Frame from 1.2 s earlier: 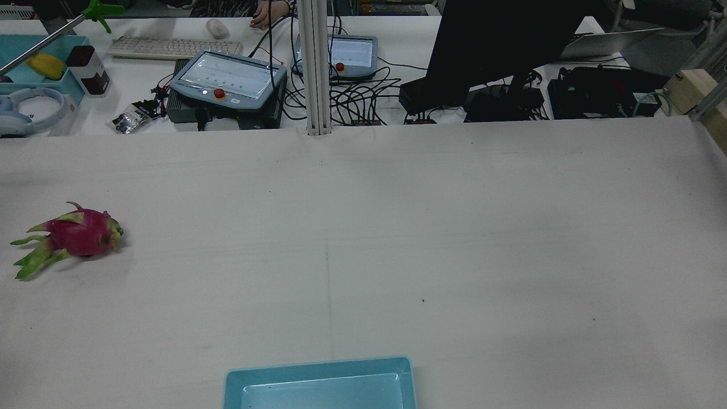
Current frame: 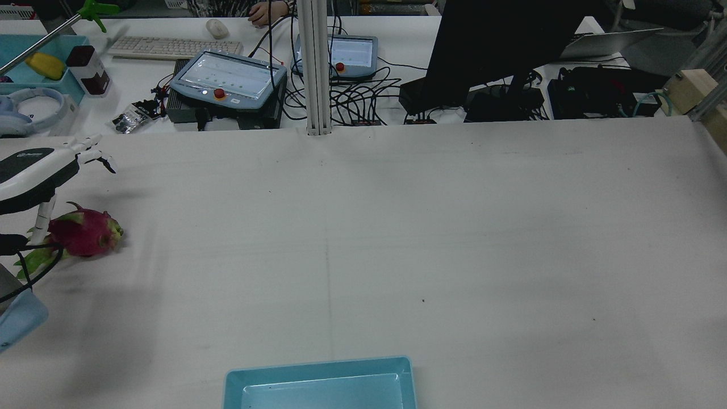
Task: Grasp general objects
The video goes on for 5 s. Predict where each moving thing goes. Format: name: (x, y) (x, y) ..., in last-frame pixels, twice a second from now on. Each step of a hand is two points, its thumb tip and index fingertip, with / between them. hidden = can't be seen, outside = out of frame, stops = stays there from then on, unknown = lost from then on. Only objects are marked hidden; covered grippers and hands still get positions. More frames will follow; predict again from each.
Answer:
pink dragon fruit: (75, 236) (75, 236) (75, 236) (77, 236) (86, 236) (96, 236) (106, 236) (124, 234) (209, 266) (240, 313) (270, 359)
five-fingered robot hand: (34, 243)/(115, 173) (39, 260)/(118, 194) (50, 273)/(127, 211) (53, 274)/(127, 215) (56, 274)/(129, 216) (59, 274)/(130, 217) (63, 274)/(134, 218) (75, 273)/(150, 217) (144, 312)/(237, 245) (174, 347)/(270, 299) (204, 381)/(302, 352)

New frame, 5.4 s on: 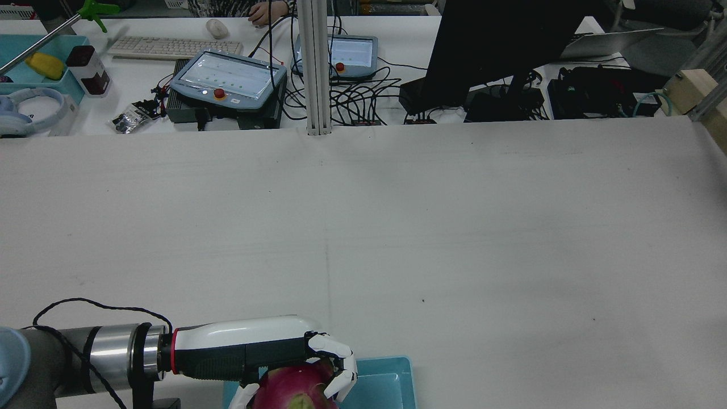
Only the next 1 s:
pink dragon fruit: (295, 398) (300, 405) (264, 401)
five-fingered robot hand: (228, 408)/(328, 395) (219, 405)/(330, 394) (124, 344)/(247, 272)

